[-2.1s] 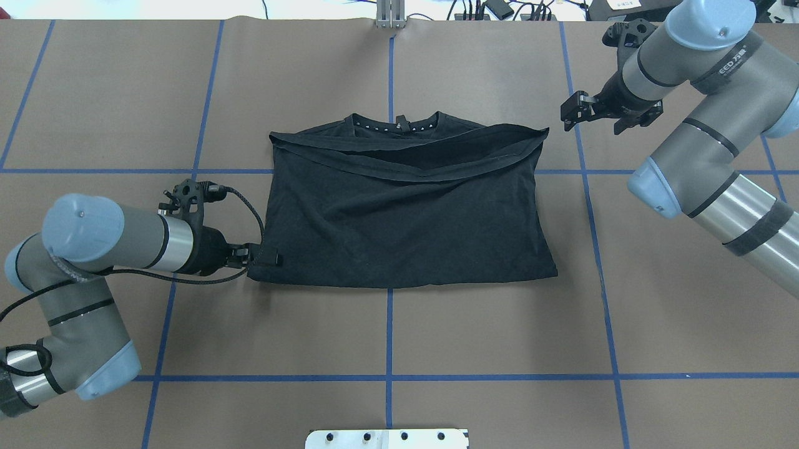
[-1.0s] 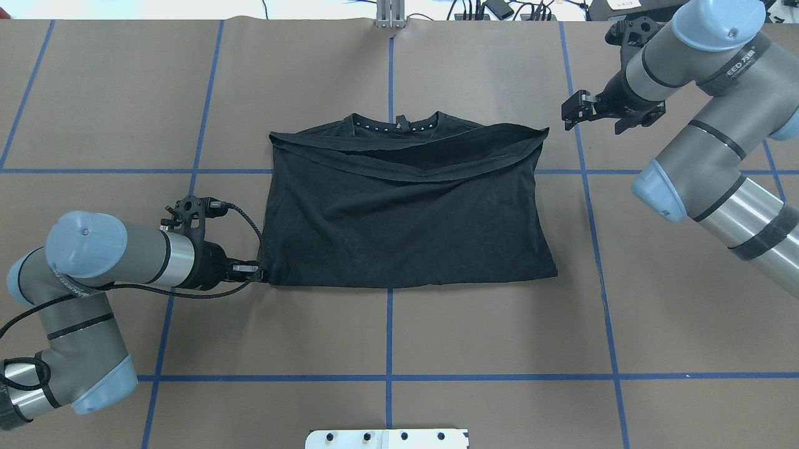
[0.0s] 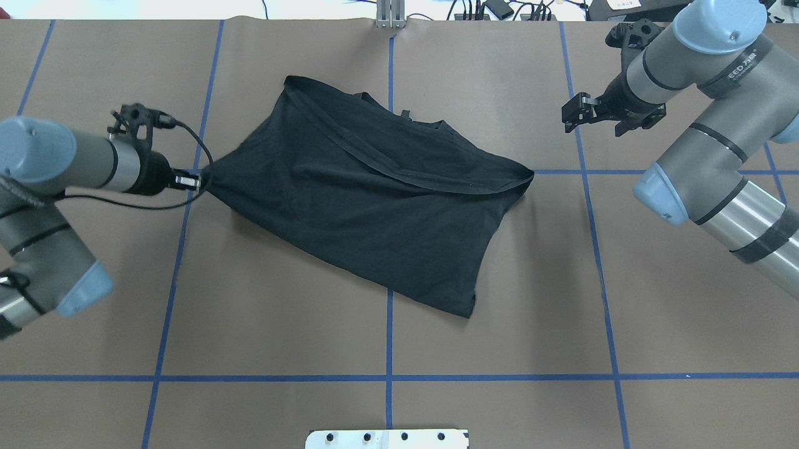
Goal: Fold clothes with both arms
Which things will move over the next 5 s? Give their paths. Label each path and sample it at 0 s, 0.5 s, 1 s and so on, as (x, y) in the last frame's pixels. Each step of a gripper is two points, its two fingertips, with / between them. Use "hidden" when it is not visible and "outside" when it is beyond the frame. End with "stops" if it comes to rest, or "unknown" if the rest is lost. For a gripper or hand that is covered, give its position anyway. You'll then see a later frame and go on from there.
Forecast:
black t-shirt: (372, 192) (349, 174) (340, 158) stops
robot's left gripper: (207, 185)/(209, 186) (207, 106)/(208, 106) (224, 66)/(225, 67) (211, 35)/(232, 42) (185, 23)/(222, 39) (177, 33)/(214, 49) (169, 47)/(206, 60) (172, 58)/(209, 70) (171, 64)/(208, 76) stops
robot's right gripper: (568, 129)/(614, 133) (567, 130)/(613, 133) (567, 129)/(613, 133) (564, 130)/(609, 133) (539, 136)/(584, 144) (486, 150)/(527, 166) (437, 155)/(473, 174) (428, 174)/(460, 193) (427, 184)/(455, 201) (429, 189)/(457, 204) (427, 192)/(450, 204)

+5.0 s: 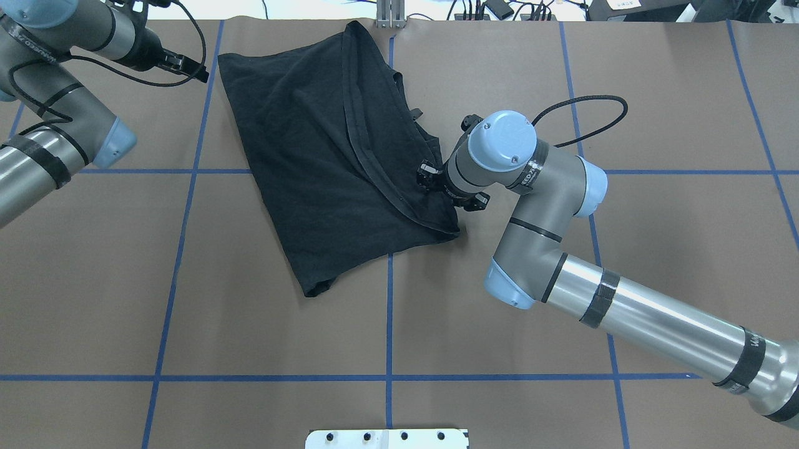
black t-shirt: (337, 152) (337, 153) (335, 158) (348, 203) (369, 236) (376, 242) stops
robot's right gripper: (427, 191)/(451, 205) (436, 198)/(437, 199) (427, 206)/(428, 207) (421, 272)/(423, 273) (450, 317)/(452, 318) (457, 310)/(467, 313) (447, 314)/(487, 316) (410, 341)/(456, 329) (400, 318)/(442, 301) (386, 312)/(426, 295) (400, 307)/(435, 289)

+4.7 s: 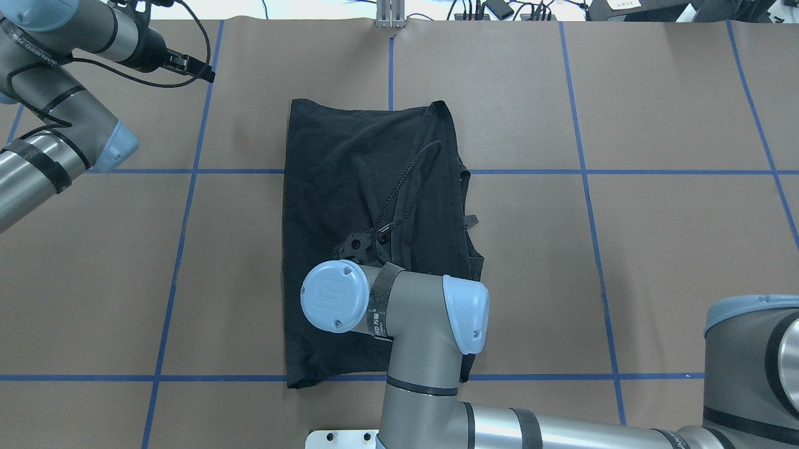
robot's right gripper: (391, 310)/(429, 292) (401, 309)/(436, 290) (411, 305)/(436, 291) (425, 305)/(431, 301) (418, 315)/(430, 307) (411, 330)/(437, 314) (416, 329)/(437, 316) (426, 323)/(430, 320) (428, 317)/(428, 317) (471, 326)/(471, 326) (487, 340)/(488, 339)

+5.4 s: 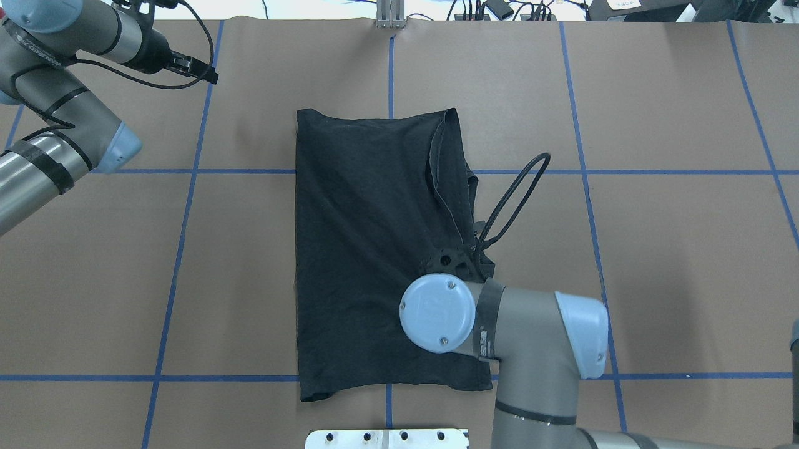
robot's left gripper: (181, 68)/(217, 80) (200, 94)/(237, 98) (229, 191)/(265, 188) (256, 293)/(294, 282) (282, 363)/(318, 342) (295, 380)/(325, 358) (297, 395)/(328, 373) (309, 392)/(329, 378) (316, 388)/(326, 382) stops
robot's right gripper: (473, 332)/(502, 323) (456, 289)/(510, 281) (467, 283)/(521, 284) (493, 285)/(545, 291) (507, 286)/(557, 293) (506, 287)/(556, 293) (505, 287)/(555, 294) (504, 287)/(555, 294) (505, 290)/(555, 296) (489, 302)/(537, 312) (460, 314)/(505, 328)

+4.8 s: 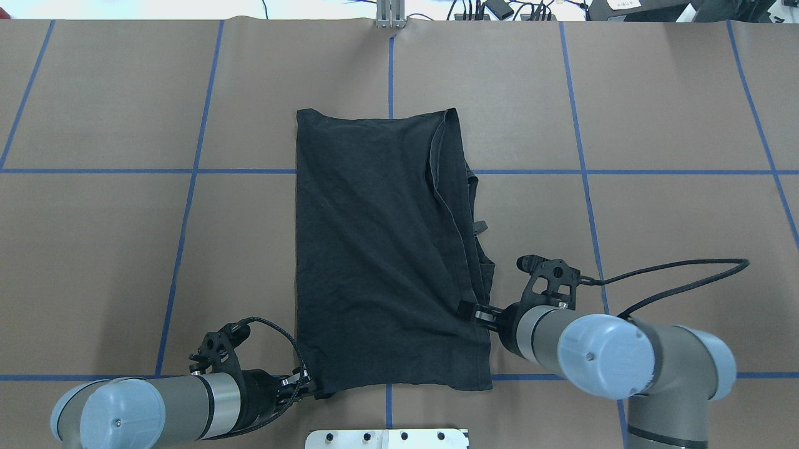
black t-shirt: (388, 254) (388, 254) (388, 254) (388, 254) (388, 254) (388, 254) (387, 268) (398, 296) (401, 275) (401, 245) (399, 230)
robot's left gripper: (321, 386)/(323, 385) (322, 386)/(323, 385) (322, 386)/(323, 385) (322, 386)/(323, 385) (322, 386)/(323, 385) (323, 387)/(325, 386) (315, 394)/(317, 393) (300, 407)/(301, 406) (308, 346)/(309, 345) (331, 266)/(332, 265) (329, 213)/(331, 212)
robot's right gripper: (468, 310)/(514, 324) (457, 323)/(499, 337) (459, 326)/(498, 338) (466, 329)/(480, 333) (470, 330)/(472, 330) (468, 328)/(470, 329) (466, 340)/(468, 341) (484, 362)/(487, 363) (483, 316)/(485, 317) (473, 266)/(476, 267) (464, 224)/(466, 225)

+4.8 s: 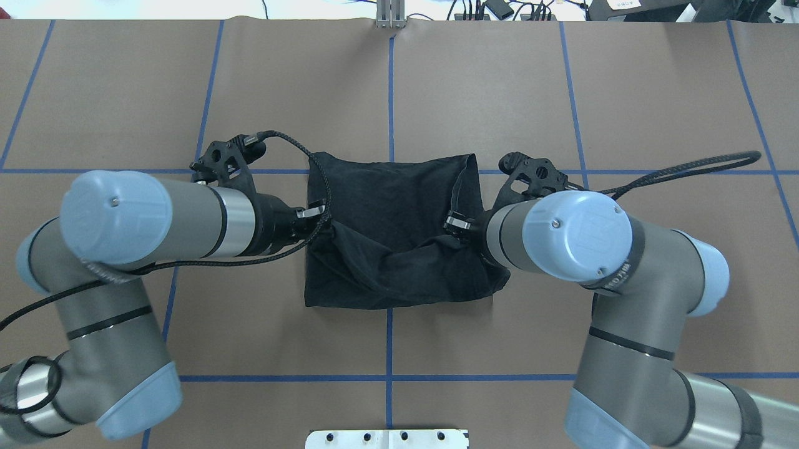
black t-shirt: (399, 232) (399, 227) (399, 223) (402, 213) (403, 206) stops
robot's left gripper: (329, 228)/(331, 227) (325, 192)/(326, 192) (320, 180)/(321, 180) (316, 179)/(318, 178) (297, 176)/(331, 167) (284, 167)/(327, 159) (280, 166)/(324, 159) (279, 164)/(323, 157) (271, 165)/(315, 157) stops
robot's right gripper: (466, 238)/(468, 239) (466, 203)/(469, 204) (456, 179)/(458, 180) (457, 156)/(459, 157) (452, 138)/(469, 143) (412, 154)/(457, 167) (397, 226)/(419, 230) (415, 215)/(415, 215) (411, 195)/(411, 195) (412, 138)/(412, 138) (426, 98)/(426, 98)

